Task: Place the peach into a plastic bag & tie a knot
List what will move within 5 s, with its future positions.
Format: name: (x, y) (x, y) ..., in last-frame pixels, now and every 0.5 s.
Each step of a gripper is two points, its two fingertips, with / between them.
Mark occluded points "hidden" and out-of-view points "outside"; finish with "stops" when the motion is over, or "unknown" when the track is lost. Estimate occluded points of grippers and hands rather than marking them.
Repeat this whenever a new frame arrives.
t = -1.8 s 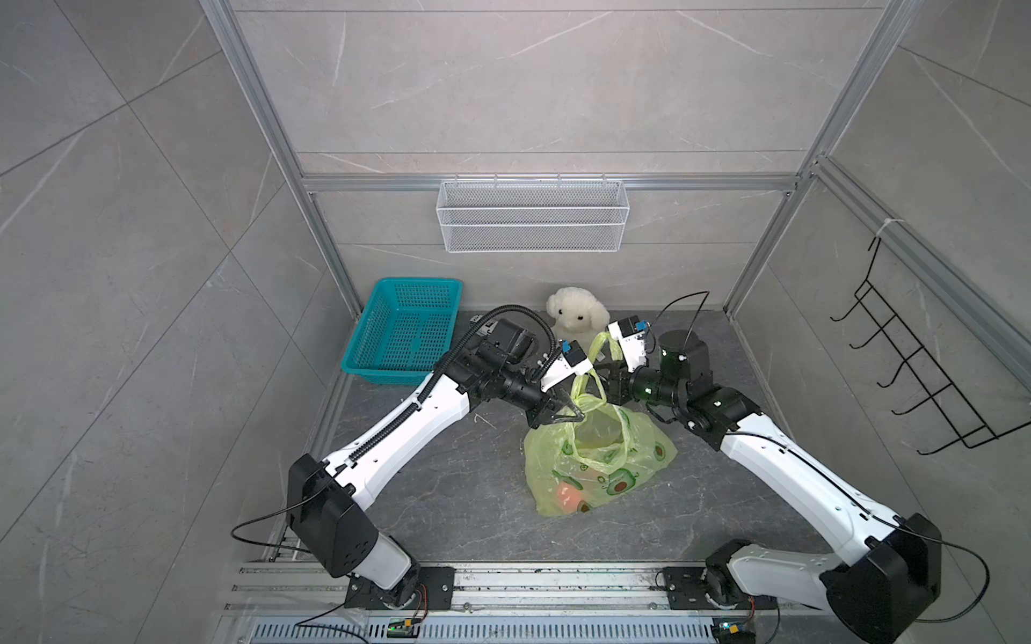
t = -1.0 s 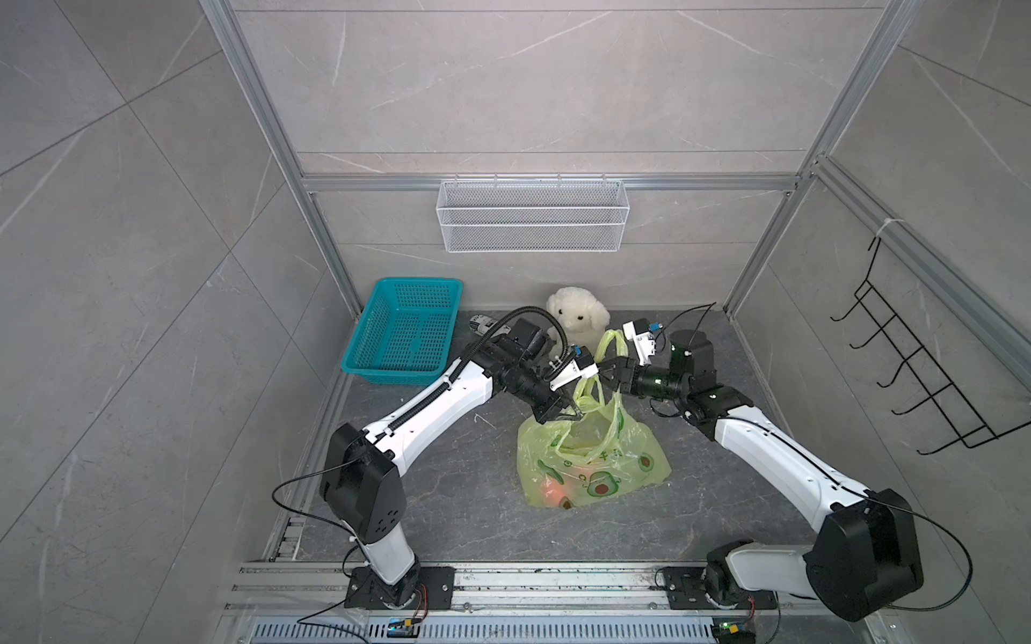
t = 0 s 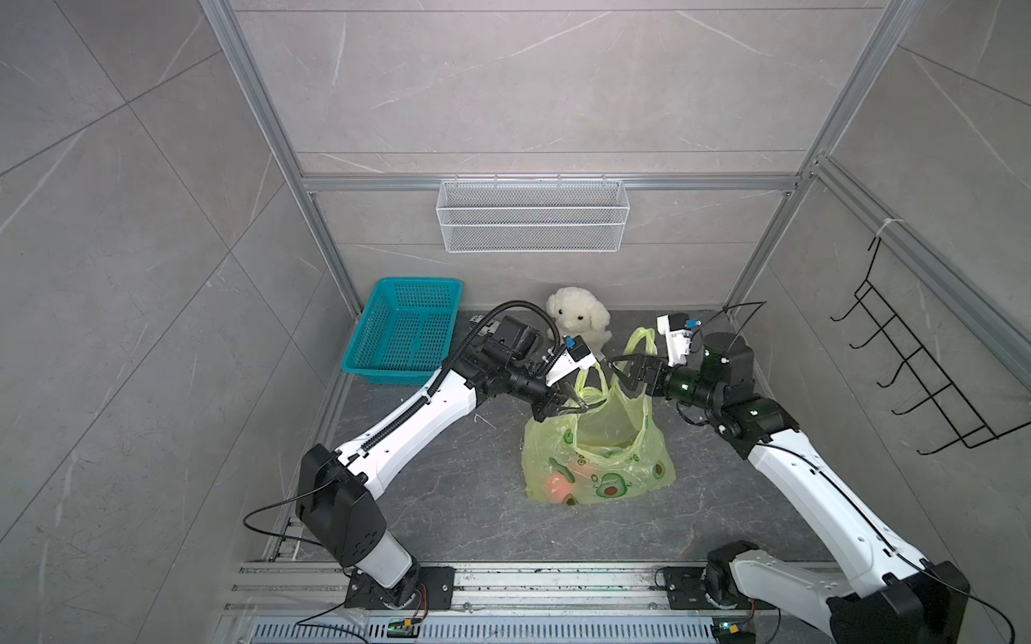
yellow-green plastic bag: (599, 448) (597, 447) (594, 444) (583, 423) (582, 423) (583, 425) (584, 427) (585, 430) (586, 436) stops
peach: (585, 470) (584, 469) (582, 467) (586, 438) (586, 436) (588, 438) stops
robot's left gripper: (585, 409)/(586, 409) (584, 411)/(584, 411) (585, 407)/(585, 408) (589, 377)/(590, 378) (593, 369)/(595, 373) (597, 374)/(597, 375) (591, 379)/(591, 380) (583, 384)/(584, 385) (592, 396)/(592, 397) (589, 394)/(598, 408) (560, 353)/(583, 358)
robot's right gripper: (609, 361)/(635, 362) (603, 358)/(616, 357) (596, 355)/(596, 355) (592, 372)/(593, 372) (583, 380)/(584, 380) (582, 385)/(582, 385) (583, 386)/(597, 378) (604, 365)/(622, 361) (591, 358)/(604, 359) (600, 368)/(601, 368) (599, 375)/(599, 375)

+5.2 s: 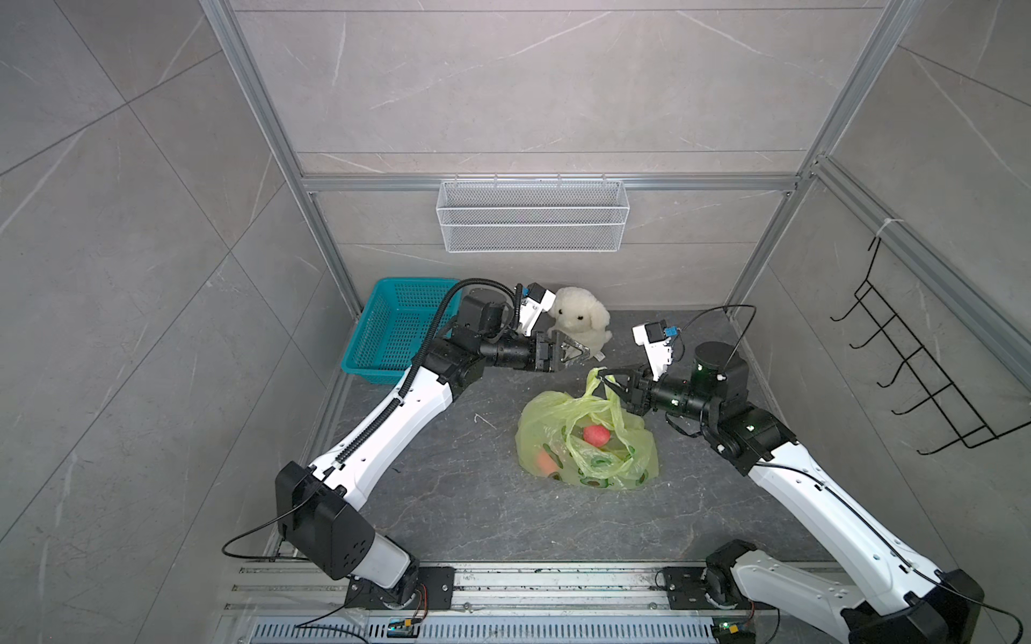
robot's left gripper: (566, 355)/(588, 354) (592, 373)/(604, 364) (604, 365)/(604, 365) (595, 374)/(606, 365) (595, 373)/(603, 367) (596, 377)/(604, 371) (602, 375)/(602, 374) (589, 366)/(590, 366) (577, 390)/(586, 396) (583, 383)/(589, 394) (596, 397)/(596, 398)

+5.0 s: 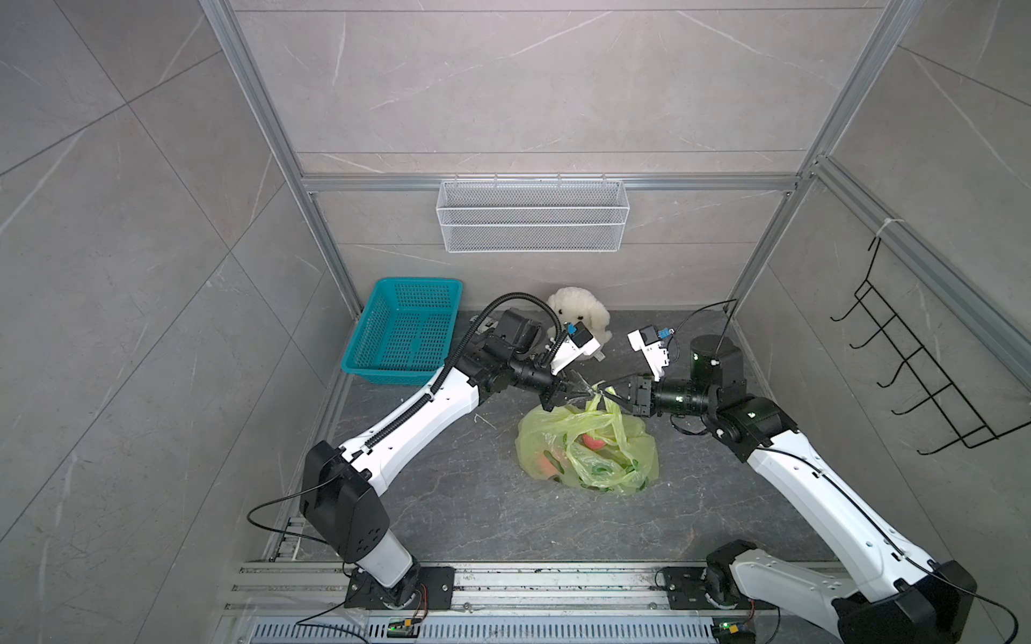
yellow-green plastic bag: (588, 444) (588, 443) (588, 443) (591, 442) (595, 442) (596, 445) (597, 449) (597, 450) (593, 435) (593, 418) (607, 414)
robot's left gripper: (596, 397)/(596, 397) (589, 394)/(590, 395) (591, 392)/(591, 393) (592, 393)/(592, 394) (587, 394)/(588, 394) (601, 407)/(601, 407) (617, 445)/(617, 446) (606, 462)/(606, 463) (586, 416)/(587, 417) (582, 391)/(582, 391) (593, 389)/(594, 389)
robot's right gripper: (598, 388)/(599, 388) (604, 387)/(612, 387) (607, 392)/(613, 392) (612, 390)/(612, 390) (627, 388)/(628, 389) (615, 394)/(615, 395) (609, 398)/(610, 399) (605, 398)/(606, 398) (614, 403)/(614, 404) (619, 431)/(619, 431) (604, 446)/(604, 447)

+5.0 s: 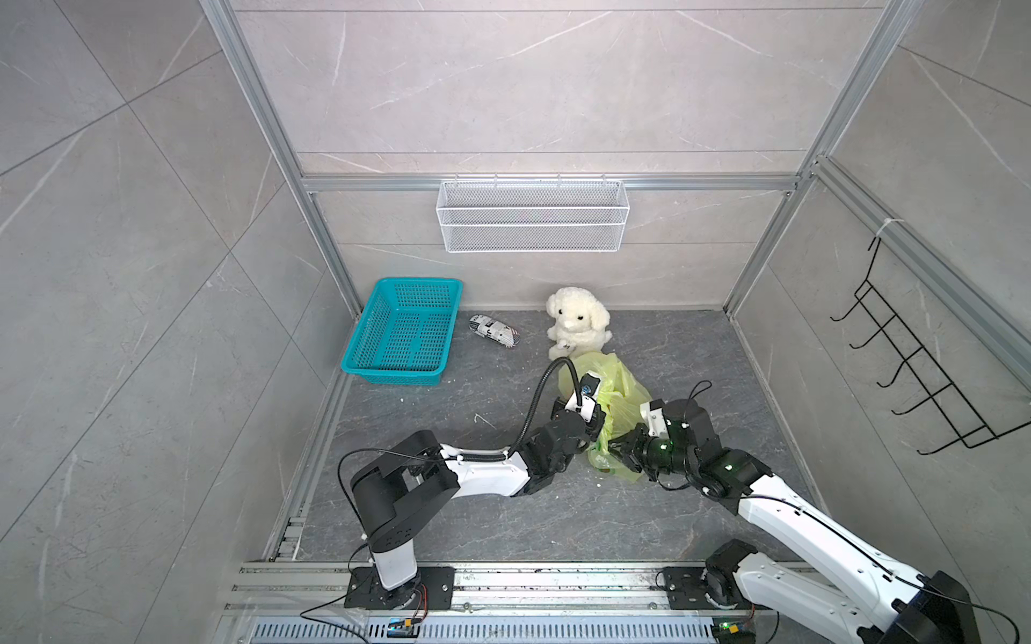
yellow-green plastic bag: (607, 414) (614, 415) (625, 420) (629, 423) (630, 424) (632, 425) (633, 430) stops
robot's left gripper: (593, 389)/(594, 389) (603, 397)/(604, 397) (606, 399)/(607, 400) (607, 403)/(607, 404) (606, 404)/(607, 404) (607, 403)/(608, 403) (608, 405)/(609, 405) (607, 406)/(608, 407) (604, 406)/(605, 406) (596, 400)/(609, 410) (582, 392)/(604, 406)
robot's right gripper: (604, 446)/(604, 447) (611, 439)/(620, 447) (633, 429)/(642, 435) (630, 367)/(631, 367) (614, 376)/(614, 376) (616, 391)/(616, 391) (606, 401)/(610, 402) (599, 406)/(608, 409) (600, 408)/(600, 408) (609, 403)/(610, 403) (619, 397)/(619, 398)

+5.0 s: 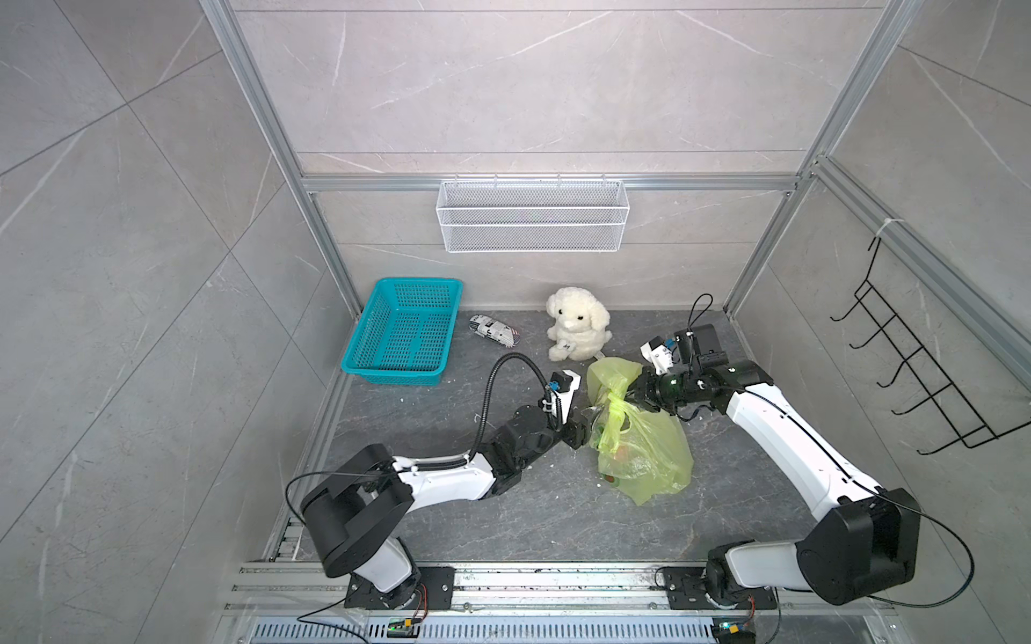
yellow-green plastic bag: (640, 435) (641, 434) (640, 434) (631, 440) (597, 436) (550, 419) (545, 422) (540, 423) (512, 428) stops
peach: (627, 456) (627, 454) (627, 454) (615, 448) (586, 441) (543, 427) (537, 436) (533, 435) (496, 435) stops
robot's left gripper: (581, 393)/(603, 407) (580, 421)/(608, 442) (603, 430)/(626, 442) (576, 404)/(576, 405) (553, 395)/(554, 395) (490, 381)/(491, 381) (477, 396)/(478, 395) (460, 394)/(473, 388) (457, 379)/(490, 366) (403, 328)/(453, 318) (337, 407)/(377, 382)
robot's right gripper: (619, 397)/(620, 397) (622, 396)/(622, 396) (622, 393)/(623, 393) (627, 398)/(627, 398) (628, 397)/(629, 398) (632, 407)/(632, 407) (649, 411)/(650, 412) (672, 407)/(678, 414) (693, 397)/(707, 411) (741, 381)/(775, 416) (683, 387)/(721, 402)

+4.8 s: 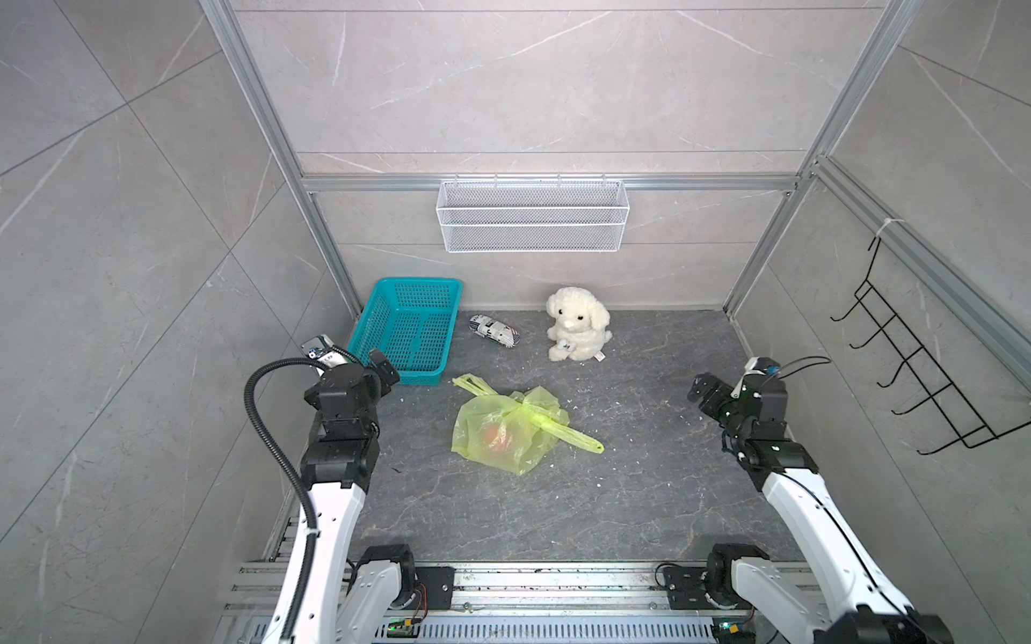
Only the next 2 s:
robot's left gripper: (331, 378)/(375, 352) (351, 414)/(391, 396) (371, 419)/(409, 406) (392, 411)/(430, 406) (388, 407)/(426, 402)
robot's right gripper: (697, 377)/(734, 399) (668, 395)/(707, 404) (655, 399)/(694, 401) (656, 391)/(696, 394) (654, 390)/(693, 393)

